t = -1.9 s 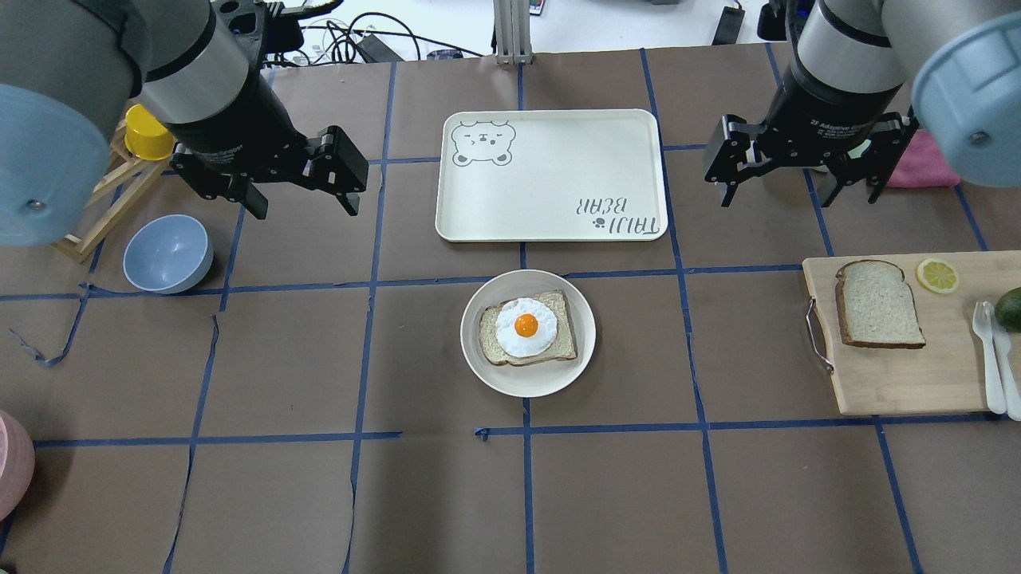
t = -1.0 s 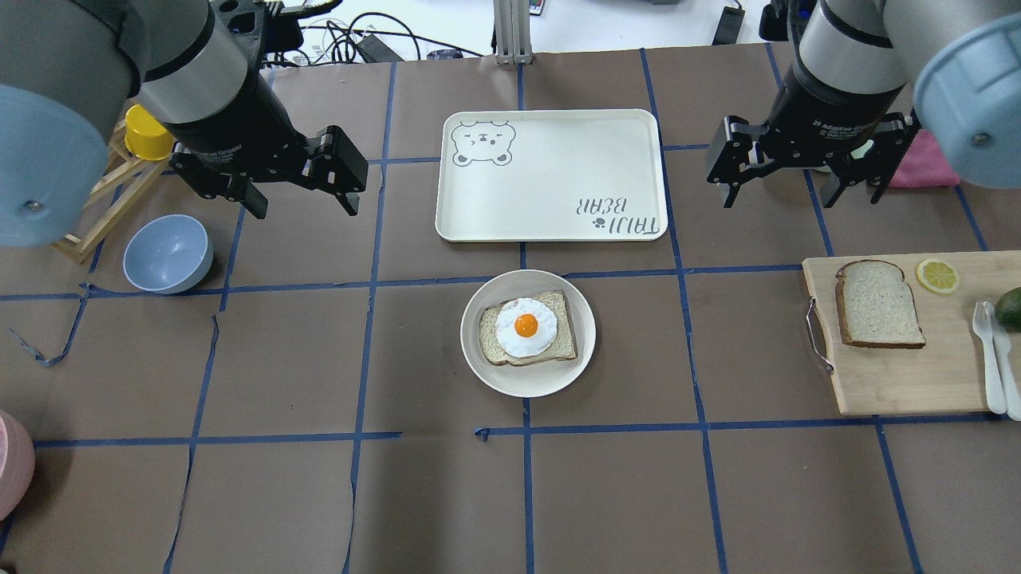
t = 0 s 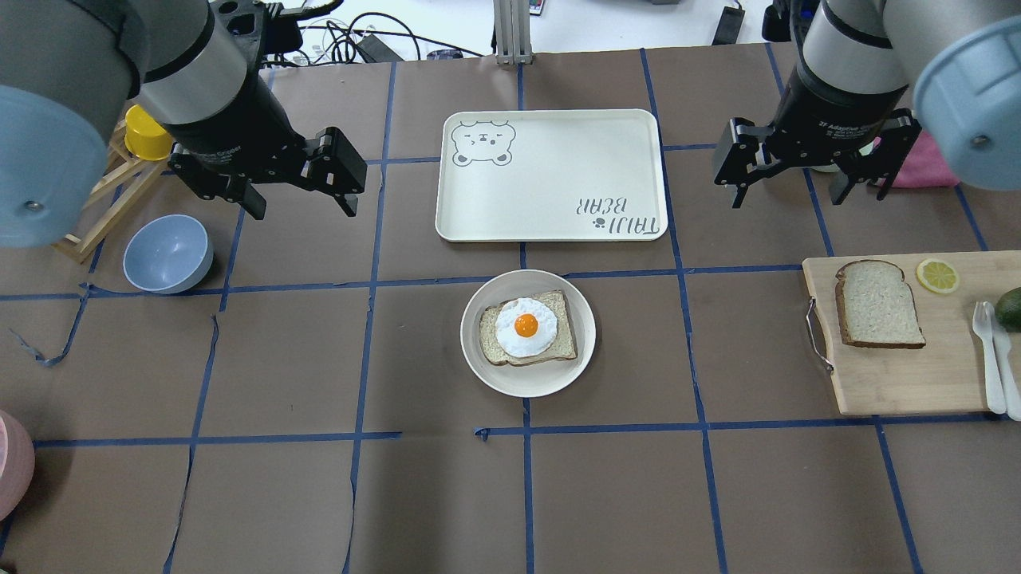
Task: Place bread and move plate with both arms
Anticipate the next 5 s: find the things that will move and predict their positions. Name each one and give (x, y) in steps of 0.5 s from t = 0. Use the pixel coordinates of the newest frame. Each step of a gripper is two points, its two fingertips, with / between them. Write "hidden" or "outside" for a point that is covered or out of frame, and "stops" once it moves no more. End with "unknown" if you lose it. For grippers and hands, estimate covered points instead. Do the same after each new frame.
robot's right gripper: (733, 195)/(824, 191) (734, 195)/(825, 191) (732, 195)/(823, 191) (731, 194)/(821, 190) (728, 195)/(818, 192) (730, 196)/(817, 193) (751, 207)/(831, 205) (789, 217)/(859, 221) (801, 240)/(858, 246) (821, 260)/(861, 263) (828, 268)/(864, 270)

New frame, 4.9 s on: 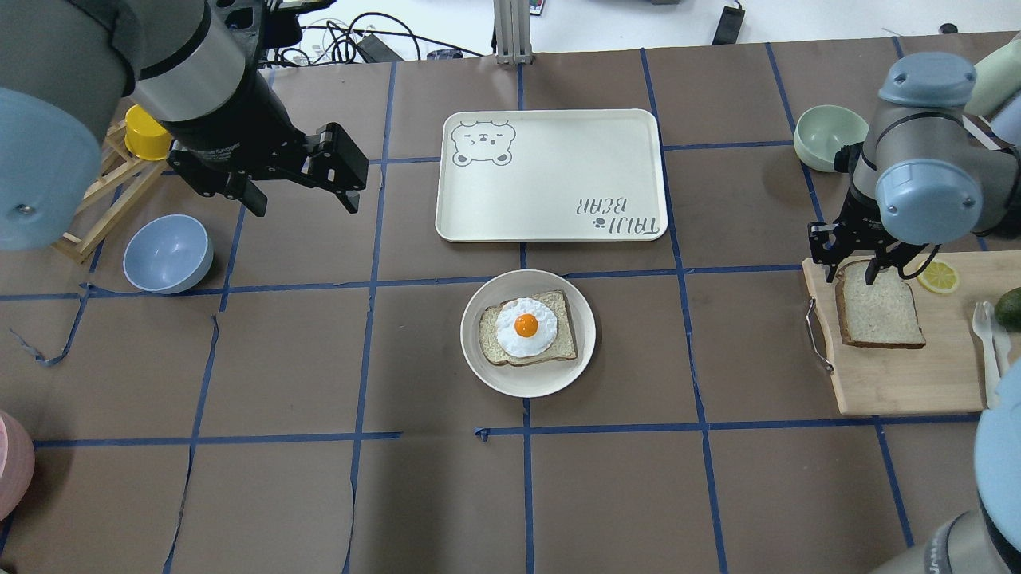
plain bread slice: (879, 305) (879, 305) (879, 305) (879, 305) (881, 304) (883, 304) (885, 303) (872, 304) (765, 316) (658, 327) (561, 336)
robot's right gripper: (828, 268)/(864, 270) (828, 270)/(863, 272) (829, 273)/(862, 275) (836, 277)/(865, 278) (834, 279)/(864, 279) (846, 281)/(855, 281) (863, 281)/(867, 281) (857, 258)/(860, 258) (746, 241)/(748, 242) (611, 276)/(613, 276) (542, 299)/(543, 300)

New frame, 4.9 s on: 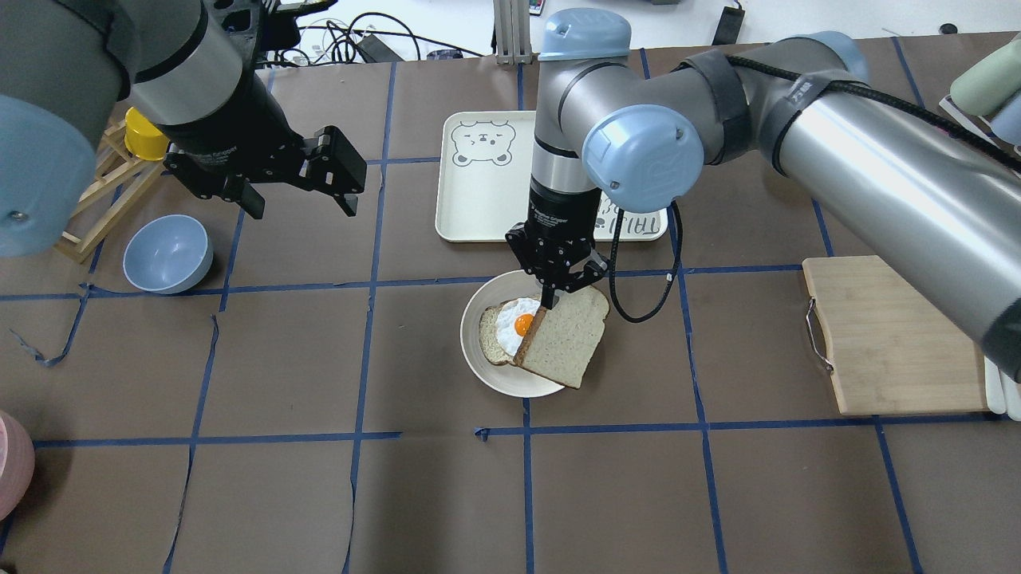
plain bread slice: (563, 336) (547, 333) (538, 333) (542, 332) (542, 332) (542, 332) (542, 332) (542, 332) (542, 332) (540, 332) (531, 330)
robot's left gripper: (265, 210)/(350, 206) (265, 211)/(350, 207) (265, 211)/(350, 207) (265, 211)/(350, 207) (266, 210)/(351, 207) (289, 225)/(367, 220) (336, 261)/(403, 257) (382, 303)/(442, 297) (414, 331)/(470, 320) (426, 337)/(467, 330) (447, 334)/(454, 333)
robot's right gripper: (545, 299)/(547, 299) (532, 296)/(533, 297) (526, 294)/(528, 295) (510, 276)/(527, 286) (534, 227)/(578, 238) (589, 203)/(665, 199) (645, 198)/(726, 188) (655, 189)/(736, 174) (686, 176)/(768, 165) (698, 167)/(785, 157) (700, 168)/(787, 158)

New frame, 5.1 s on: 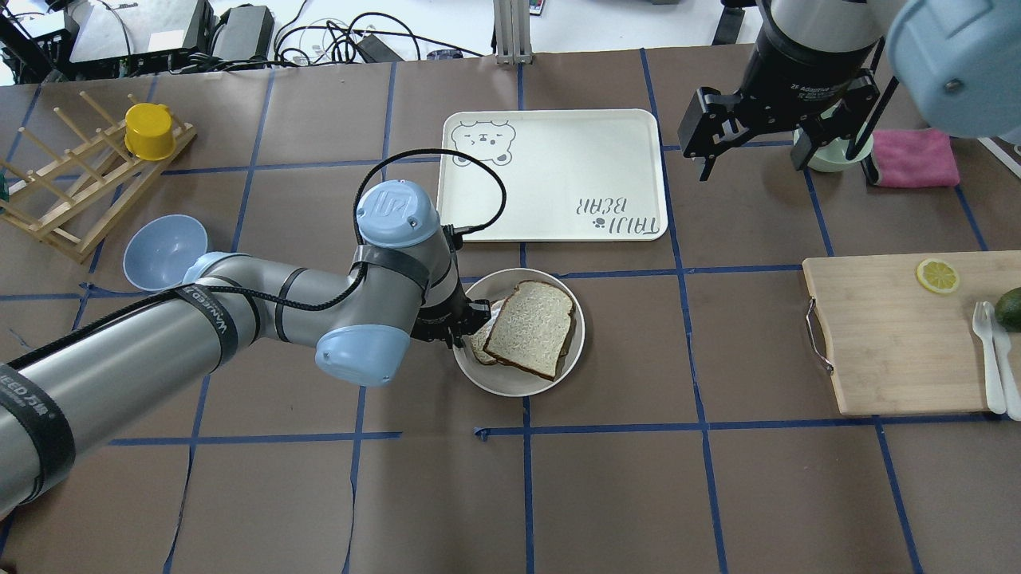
plain bread slice: (530, 328) (538, 319) (546, 301) (546, 262) (546, 222) (549, 182) (550, 166) stops
round white plate: (517, 332) (524, 322) (530, 303) (531, 264) (533, 226) (536, 186) (538, 170) stops
bread slice with fried egg: (517, 327) (523, 318) (530, 300) (530, 261) (530, 222) (534, 183) (537, 168) stops
robot's left gripper: (449, 333)/(454, 332) (454, 321)/(457, 320) (463, 300)/(465, 299) (461, 279)/(464, 278) (463, 212)/(465, 211) (470, 164)/(472, 163) (472, 173)/(474, 172) (452, 162)/(484, 149) (399, 163)/(460, 141) (315, 196)/(397, 179) (257, 203)/(345, 192)

